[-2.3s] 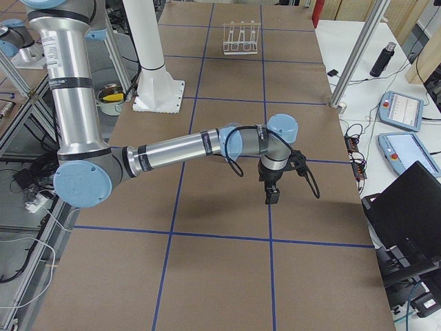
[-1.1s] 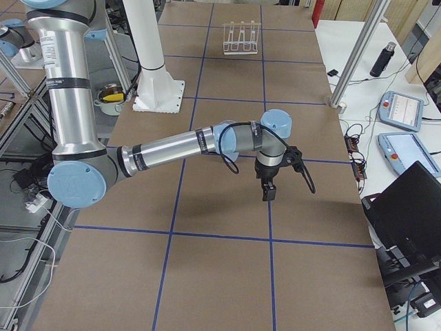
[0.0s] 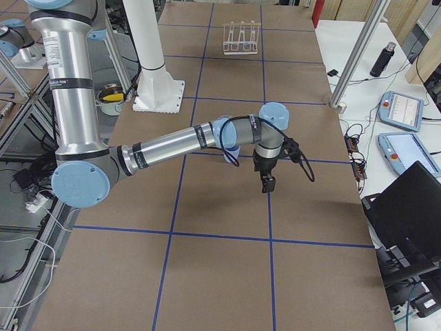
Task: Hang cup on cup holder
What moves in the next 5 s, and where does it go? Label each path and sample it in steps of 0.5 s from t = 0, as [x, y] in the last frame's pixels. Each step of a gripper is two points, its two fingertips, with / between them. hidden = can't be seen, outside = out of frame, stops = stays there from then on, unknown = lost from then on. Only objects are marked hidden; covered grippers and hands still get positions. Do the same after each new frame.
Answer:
light blue cup: [232, 150] [232, 150] [232, 150] [232, 150] [231, 151] [233, 145] [236, 137] hidden hidden hidden [238, 46]
robot's left gripper: outside outside/[242, 0] outside/[242, 1] outside/[242, 1] outside/[242, 1] outside/[242, 0] outside outside outside [261, 7]/[258, 6] [263, 20]/[260, 18]
robot's right gripper: [257, 171]/[265, 191] [252, 159]/[262, 176] [244, 142]/[252, 157] [235, 142]/[243, 157] [233, 146]/[240, 160] [234, 153]/[235, 156] [237, 139]/[238, 140] [248, 105]/[248, 106] [248, 86]/[248, 87] [246, 75]/[246, 76] [239, 60]/[239, 61]

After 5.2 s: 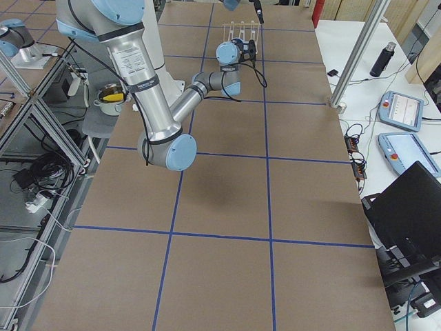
light blue cup: [238, 46] [240, 39] [242, 32] [240, 27] [236, 25] [234, 24] [233, 23] [233, 21] [233, 21] [233, 21] [241, 20]
robot's left gripper: [261, 24]/[259, 20] [252, 31]/[256, 23] [245, 34]/[252, 21] [241, 35]/[248, 21] [240, 29]/[248, 13] [234, 29]/[242, 13] [229, 29]/[238, 13] stops
robot's right gripper: [238, 55]/[238, 56] [237, 43]/[237, 44] [239, 41]/[239, 42] [237, 35]/[237, 36] [230, 34]/[229, 35] [230, 31]/[230, 32] [232, 32]/[232, 33] [229, 30]/[229, 31] [229, 30]/[228, 31] [230, 27]/[227, 35] [238, 24]/[233, 40]

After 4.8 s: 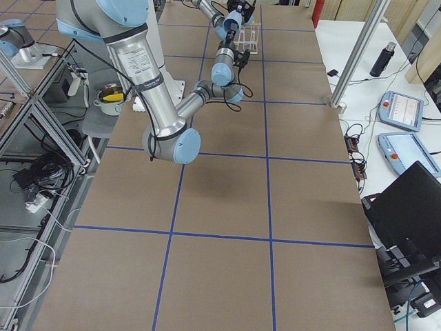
light blue cup: [233, 21] [250, 18] [267, 14] [278, 10] [272, 8] [265, 10] [259, 19] [257, 24] [256, 27] [256, 30] [255, 32]
robot's left gripper: [229, 27]/[236, 14] [242, 24]/[248, 11] [266, 15]/[268, 4] [277, 7]/[279, 3] outside/[269, 2] [260, 3]/[261, 9] [257, 14]/[259, 20] [256, 17]/[258, 23] [256, 21]/[257, 27] [257, 24]/[258, 30] [255, 27]/[256, 33]
robot's right gripper: [233, 24]/[228, 38] [245, 30]/[241, 48] [260, 55]/[262, 74] [283, 93]/[287, 112] [293, 130]/[301, 148] [283, 157]/[291, 176] [271, 159]/[279, 178] [271, 158]/[278, 178] [270, 157]/[278, 176] [270, 155]/[278, 174] [272, 152]/[280, 171]

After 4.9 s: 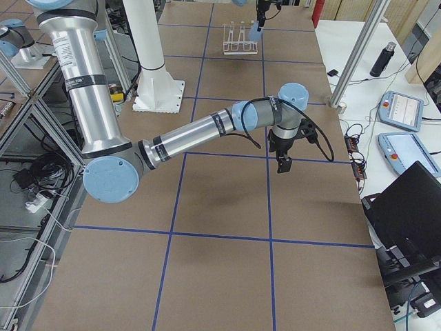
robot's left gripper: [255, 26]/[256, 32] [254, 28]/[255, 34] [254, 27]/[254, 34] [256, 21]/[257, 28] [265, 1]/[263, 8] outside outside outside/[254, 0] outside/[250, 0] outside outside
robot's right gripper: [272, 152]/[280, 171] [272, 151]/[280, 170] [272, 151]/[280, 170] [272, 150]/[281, 169] [276, 152]/[285, 172] [273, 162]/[280, 183] [254, 177]/[258, 199] [247, 178]/[251, 200] [248, 181]/[252, 203] [245, 191]/[248, 213] [237, 200]/[238, 223]

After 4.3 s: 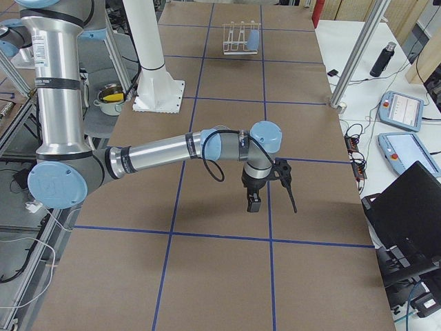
robot's right gripper: [247, 186]/[251, 209] [239, 198]/[241, 221] [236, 203]/[238, 226] [236, 206]/[239, 229] [238, 206]/[241, 229] stops

